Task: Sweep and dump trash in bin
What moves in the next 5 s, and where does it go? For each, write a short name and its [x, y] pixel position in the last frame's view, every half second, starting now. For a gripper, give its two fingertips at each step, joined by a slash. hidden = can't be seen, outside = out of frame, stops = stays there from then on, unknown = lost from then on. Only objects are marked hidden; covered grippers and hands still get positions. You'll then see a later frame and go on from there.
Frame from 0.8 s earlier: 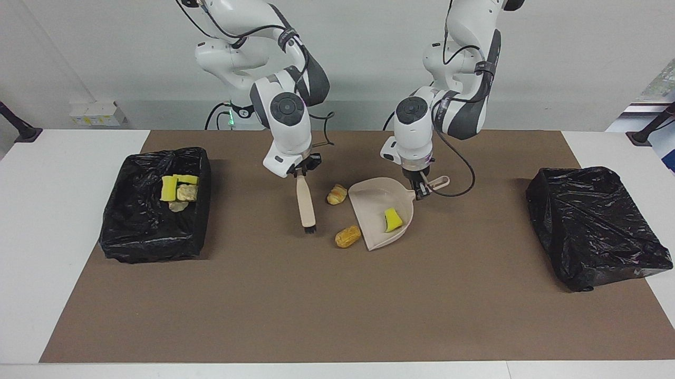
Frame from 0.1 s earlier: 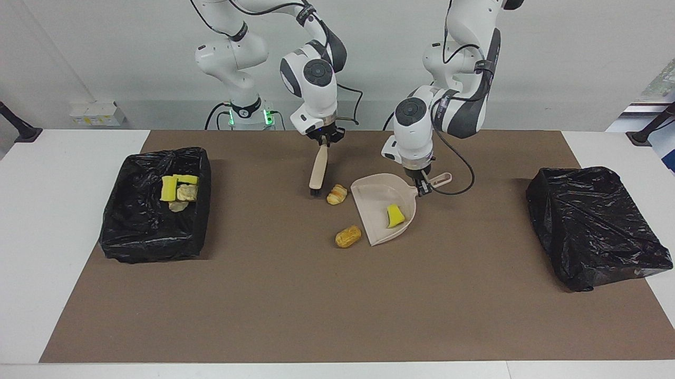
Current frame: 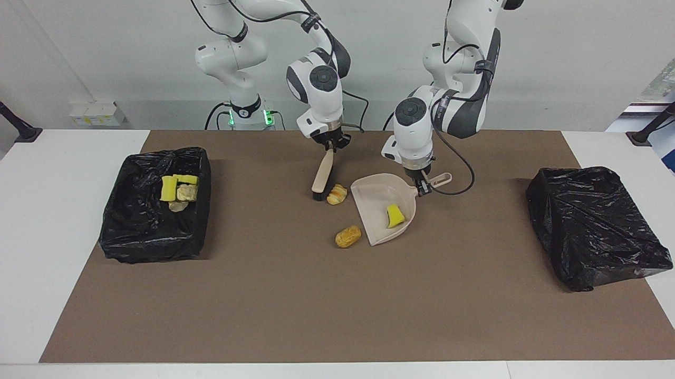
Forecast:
beige hand brush: [324, 172] [342, 191] [325, 208] [311, 224] [343, 211] [362, 203] [345, 204] [346, 184] [363, 161] [370, 159] [370, 157]
beige dustpan: [387, 206] [387, 206] [386, 207] [386, 207] [386, 207] [388, 208] [410, 208] [474, 201] [554, 194] [616, 198] [631, 201]
small striped croissant: [336, 194] [352, 203] [345, 210] [340, 215] [361, 202] [376, 194] [399, 193] [459, 186] [533, 180] [591, 184] [605, 184]
golden oval bread roll: [348, 236] [348, 236] [348, 236] [348, 236] [372, 222] [387, 214] [408, 214] [474, 206] [556, 199] [616, 203] [596, 206]
yellow sponge wedge: [395, 216] [395, 216] [394, 216] [393, 217] [398, 213] [402, 212] [423, 213] [489, 207] [573, 199] [639, 203] [637, 206]
robot's left gripper: [418, 188]/[421, 196] [418, 189]/[422, 196] [417, 190]/[421, 197] [416, 190]/[420, 198] [416, 190]/[420, 198] [417, 191]/[421, 198] [438, 195]/[441, 202] [497, 186]/[501, 194] [604, 168]/[612, 176] [664, 176]/[673, 183] outside
robot's right gripper: [328, 149]/[334, 151] [348, 167]/[355, 169] [331, 180]/[338, 181] [299, 200]/[307, 199] [326, 193]/[333, 190] [350, 179]/[356, 177] [328, 186]/[335, 183] [336, 159]/[343, 158] [360, 137]/[367, 137] [363, 142]/[370, 142] [356, 141]/[375, 141]

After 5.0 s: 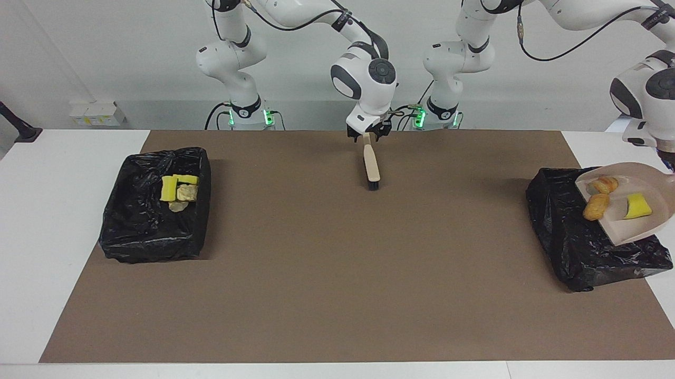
beige dustpan: [631, 201] [648, 192] [647, 190] [655, 187] [624, 188] [541, 197] [455, 215] [403, 237] [389, 249] stops
small striped croissant: [605, 184] [573, 189] [572, 189] [572, 189] hidden hidden [572, 189] stops
golden oval bread roll: [596, 206] [565, 199] [563, 199] [563, 199] hidden hidden [563, 199] stops
yellow sponge wedge: [637, 206] [630, 201] [613, 204] [608, 210] [612, 214] stops
robot's left gripper: outside outside outside outside outside [577, 162]/[585, 170] [466, 181]/[475, 186] [399, 201]/[409, 202] [380, 216]/[390, 217] [375, 217]/[396, 217] [438, 189]/[472, 185]
robot's right gripper: [356, 141]/[375, 141] [325, 143]/[355, 141] [274, 158]/[307, 155] [206, 172]/[242, 169] [142, 151]/[181, 153] [148, 144]/[187, 146] stops

